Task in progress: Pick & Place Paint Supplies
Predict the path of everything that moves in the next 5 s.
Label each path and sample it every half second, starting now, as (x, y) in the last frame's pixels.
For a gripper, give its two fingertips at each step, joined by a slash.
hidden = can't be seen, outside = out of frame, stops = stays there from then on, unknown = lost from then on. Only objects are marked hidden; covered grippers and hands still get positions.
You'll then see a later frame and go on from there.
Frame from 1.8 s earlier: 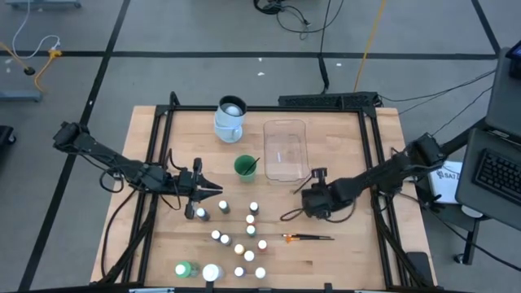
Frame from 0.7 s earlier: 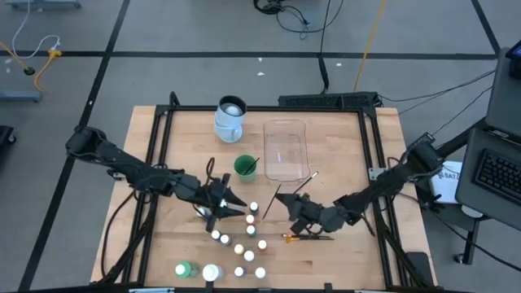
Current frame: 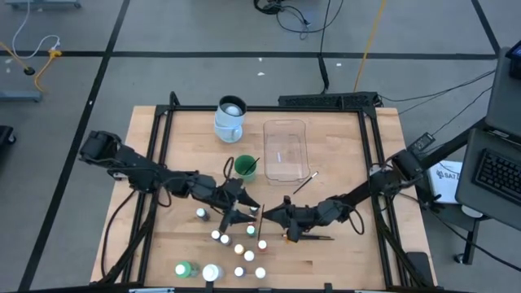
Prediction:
thin dark paintbrush: (260, 222) (261, 227) (261, 229) (257, 226) (253, 212) (250, 184) (247, 165) (246, 165) (247, 168) (248, 170) (249, 171)
green paint bottle: (251, 232) (251, 232) (251, 232) (246, 228) (236, 221) stops
red paint bottle: (262, 246) (262, 246) (262, 246) (256, 244) (245, 242) stops
robot's left gripper: (261, 206)/(257, 220) (269, 202)/(267, 216) (268, 209)/(267, 216) (266, 215)/(266, 216) (255, 202)/(255, 202) (255, 174)/(255, 174) (253, 157)/(253, 157) (250, 157)/(250, 157) (254, 158)/(254, 158) (255, 156)/(256, 162) (207, 158)/(207, 159)
robot's right gripper: (262, 215)/(262, 215) (262, 219)/(262, 219) (262, 218)/(262, 218) (262, 213)/(262, 213) (265, 197)/(265, 197) (275, 185)/(275, 185) (287, 208)/(287, 208) (313, 186)/(313, 186) (308, 180)/(308, 180) stops

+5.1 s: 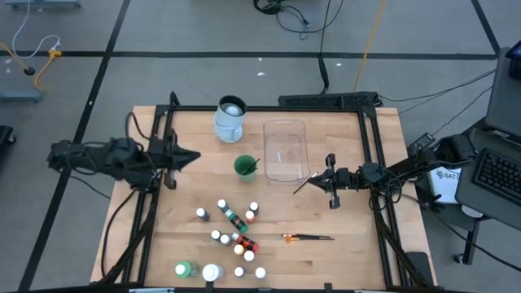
white-tipped paintbrush: (305, 182) (305, 182) (305, 182) (305, 182) (305, 182) (305, 182) (305, 182) (305, 182) (306, 183) (312, 189) (298, 194)
robot's left gripper: (203, 155)/(203, 156) (209, 158)/(209, 158) (213, 165)/(213, 165) stops
robot's right gripper: (308, 180)/(308, 180) (308, 185)/(308, 185) (308, 186)/(308, 186) (308, 187)/(308, 187) (310, 193)/(310, 193) (323, 176)/(323, 175) (319, 172)/(316, 164) (317, 174)/(314, 168) (319, 175)/(318, 173) (324, 179)/(324, 179) (305, 193)/(305, 193)

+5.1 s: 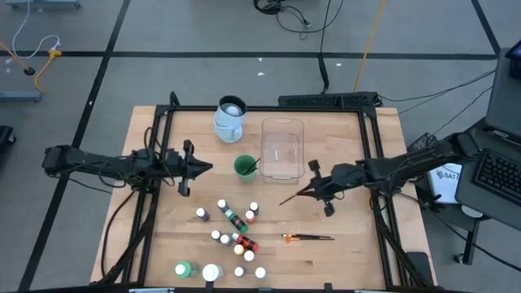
white-tipped paintbrush: (294, 195) (282, 190) (280, 188) (279, 185) (280, 187) (294, 212) (303, 228) (306, 234) (306, 234) (305, 232) (304, 229)
robot's left gripper: (214, 166)/(213, 167) (239, 174)/(239, 176) (261, 184)/(257, 200) (267, 189)/(262, 204) (266, 190)/(263, 203) (267, 186)/(266, 191) (264, 193)/(263, 195) (252, 202)/(251, 204) stops
robot's right gripper: (296, 194)/(296, 194) (277, 192)/(277, 192) (275, 192)/(275, 192) (275, 192)/(275, 192) (273, 182)/(273, 182) (273, 179)/(273, 179) (285, 196)/(285, 196) (313, 221)/(312, 219) (310, 234)/(308, 224) (309, 230)/(307, 222) (309, 223)/(308, 219)

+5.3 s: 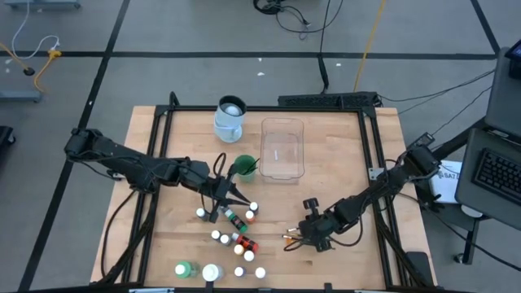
white-tipped paintbrush: (304, 227) (294, 212) (279, 211) (269, 213) (261, 215) (256, 214) (255, 212) (256, 203) (251, 184) (242, 168) (242, 163)
robot's left gripper: (251, 202)/(250, 205) (251, 203)/(250, 205) (261, 199)/(260, 205) (267, 188)/(263, 201) (268, 193)/(265, 205) (269, 191)/(266, 202) (268, 198)/(268, 199) (267, 200)/(267, 200) (253, 174)/(253, 174) (244, 157)/(244, 157) (248, 157)/(248, 157)
robot's right gripper: (308, 218)/(308, 218) (291, 208)/(291, 208) (278, 211)/(278, 211) (268, 213)/(268, 213) (262, 214)/(262, 214) (257, 216)/(257, 216) (257, 213)/(257, 213) (257, 210)/(257, 210) (273, 204)/(273, 204) (289, 206)/(289, 206) (297, 193)/(297, 193)

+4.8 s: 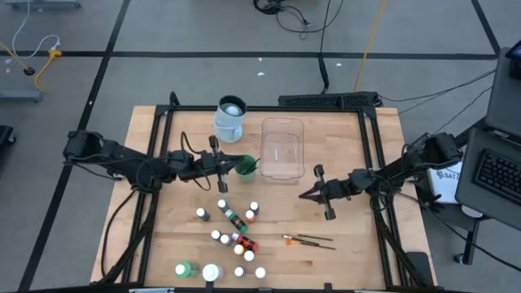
thin dark paintbrush: (315, 237) (315, 237) (315, 237) (315, 237) (315, 237) (315, 237) (315, 237) (315, 237) (315, 237) (315, 237) (314, 217)
robot's left gripper: (245, 158)/(245, 158) (251, 154)/(251, 154) (254, 159)/(254, 159) (255, 159)/(256, 164) (236, 149)/(238, 157) (221, 168)/(221, 168) (221, 171)/(221, 172) stops
robot's right gripper: (298, 195)/(298, 195) (297, 193)/(297, 193) (297, 193)/(297, 193) (297, 193)/(297, 193) (297, 194)/(297, 194) (298, 199)/(298, 199) (311, 223)/(311, 223) (324, 239)/(324, 233) (326, 243)/(326, 233) (331, 227)/(331, 222) (325, 212)/(325, 211)

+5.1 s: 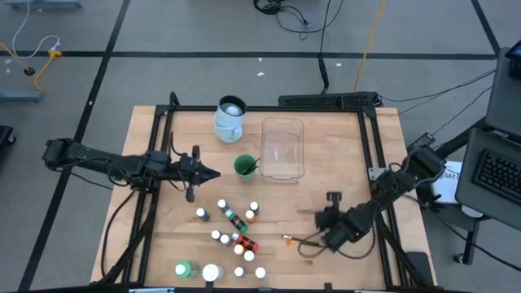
thin dark paintbrush: (314, 212) (299, 196) (277, 190) (271, 204) (270, 209) (268, 212) (270, 208) (256, 203) (238, 171) (241, 162) (246, 164)
robot's left gripper: (221, 174)/(221, 175) (224, 185)/(224, 187) (245, 193)/(241, 204) (259, 190)/(257, 201) (274, 206)/(271, 216) (278, 207)/(275, 217) (276, 211)/(276, 212) (261, 199)/(261, 199) (243, 161)/(243, 161) (247, 154)/(247, 154) (251, 159)/(251, 159)
robot's right gripper: (323, 206)/(323, 206) (305, 191)/(305, 191) (282, 182)/(282, 182) (277, 197)/(277, 197) (275, 204)/(275, 204) (273, 203)/(273, 203) (274, 204)/(274, 204) (285, 186)/(285, 186) (283, 194)/(283, 194) (301, 200)/(301, 200) (301, 194)/(301, 194)

